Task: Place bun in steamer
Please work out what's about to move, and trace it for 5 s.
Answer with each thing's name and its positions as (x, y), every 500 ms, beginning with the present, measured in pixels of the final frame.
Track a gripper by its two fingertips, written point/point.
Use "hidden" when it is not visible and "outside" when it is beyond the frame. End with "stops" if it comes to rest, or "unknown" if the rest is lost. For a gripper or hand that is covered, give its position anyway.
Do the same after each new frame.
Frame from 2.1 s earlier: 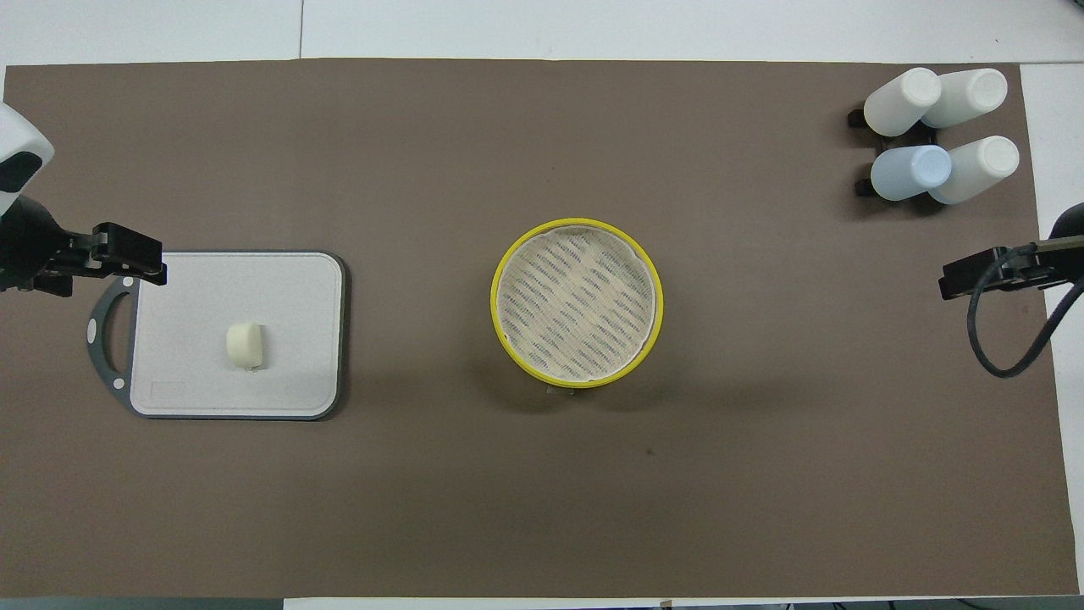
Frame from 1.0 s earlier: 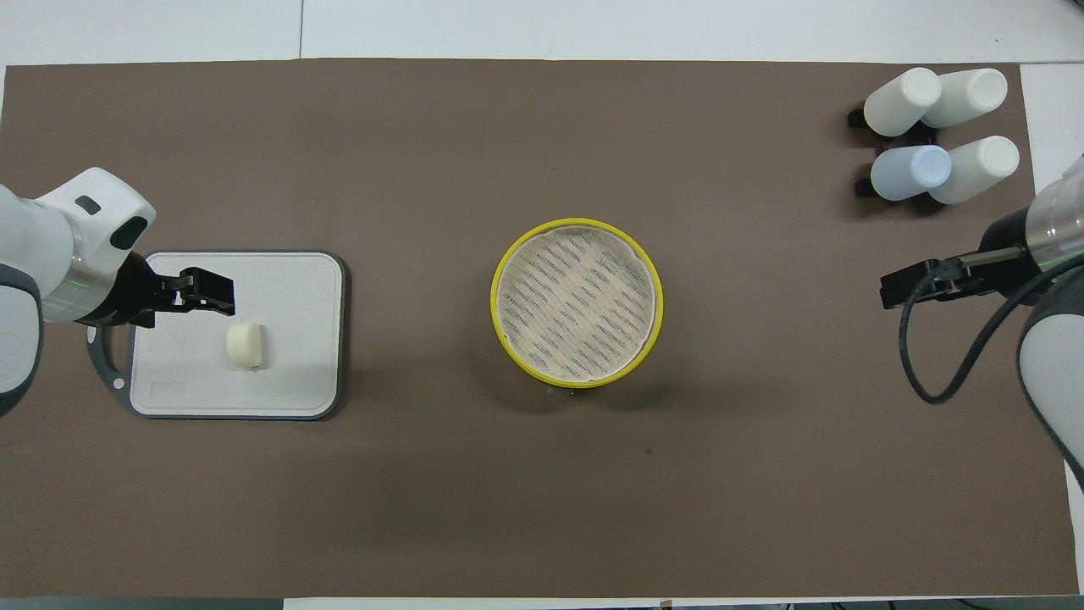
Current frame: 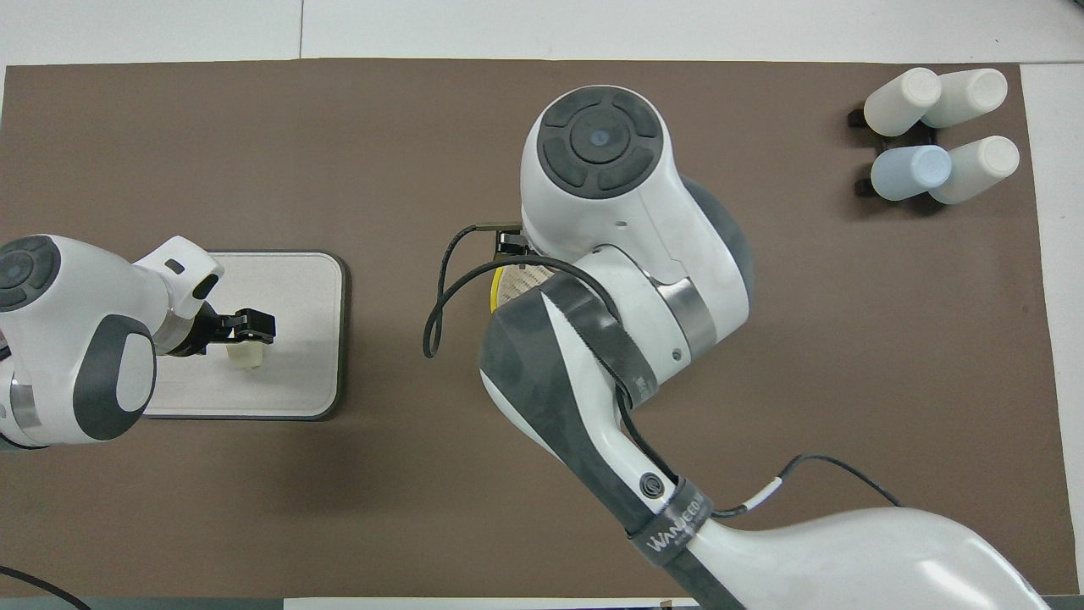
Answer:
small white bun: (246, 346) (246, 346) (246, 346) (247, 343) (282, 340) (327, 331) (357, 317) (476, 276) hidden hidden hidden
yellow-rimmed woven steamer lid: (578, 303) (578, 303) (578, 303) (578, 303) (576, 302) hidden hidden (869, 184) (921, 198) (909, 216) (897, 228)
robot's left gripper: (265, 333)/(203, 345) (268, 339)/(209, 349) (258, 344)/(240, 347) (245, 336)/(234, 338) (281, 326)/(267, 329) (332, 329)/(318, 333) (363, 305)/(349, 310) (494, 265)/(479, 271) (583, 297)/(568, 302) (579, 311)/(563, 317) (595, 314)/(551, 328)
robot's right gripper: (601, 261)/(525, 259) (528, 276)/(457, 275) (517, 293)/(449, 292) (519, 300)/(454, 298) (498, 311)/(473, 310) (500, 299)/(493, 299) (607, 242)/(599, 242) (801, 188)/(792, 189) (849, 210)/(841, 212) (832, 225)/(824, 227) (814, 233)/(806, 235)

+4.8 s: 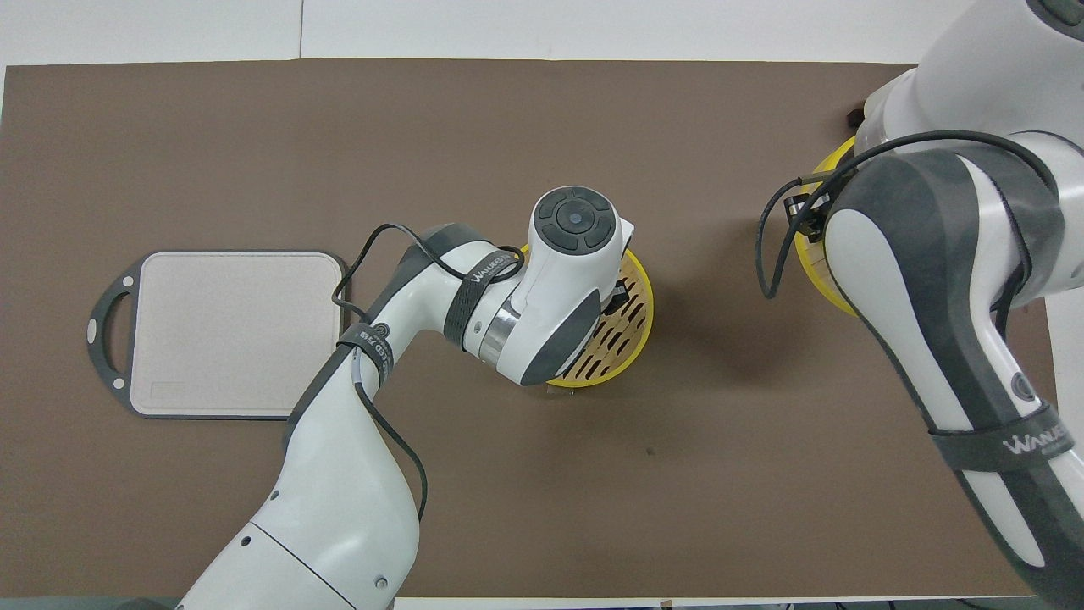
yellow-rimmed woven steamer lid: (901, 225) (892, 232) (857, 238) (773, 256) (653, 280) (587, 295) (583, 303) stops
robot's left gripper: (587, 316)/(561, 324) (593, 306)/(536, 326) (501, 241)/(440, 275) (304, 213)/(234, 253) (135, 275)/(53, 311) (135, 296)/(53, 324) (141, 293)/(57, 314) (124, 294)/(41, 317) (124, 292)/(41, 315) (149, 284)/(63, 300) (146, 284)/(60, 300)
robot's right gripper: (820, 232)/(812, 233) (815, 236)/(806, 238) (812, 231)/(804, 232) (689, 249)/(681, 249) (545, 267)/(537, 266) (499, 282)/(491, 281) (504, 292)/(497, 291) stops

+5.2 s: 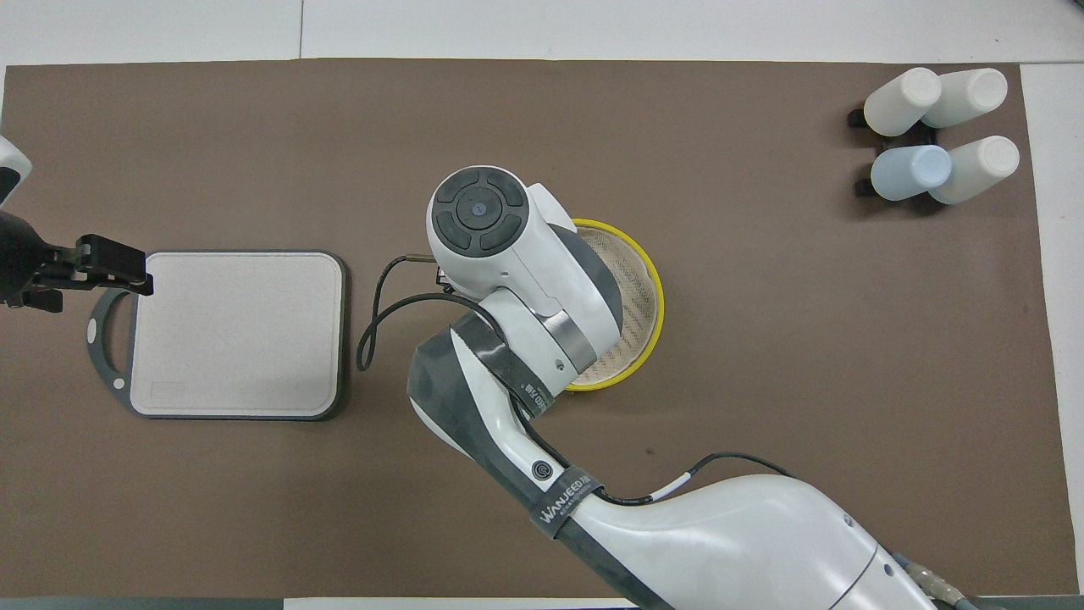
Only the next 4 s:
robot's right gripper: (501, 291)/(494, 290) (501, 291)/(494, 290) (522, 296)/(481, 291) (536, 294)/(478, 288) (686, 221)/(611, 232) (864, 220)/(782, 240) (1000, 265)/(911, 271) (1033, 251)/(943, 252) (1031, 259)/(941, 259)

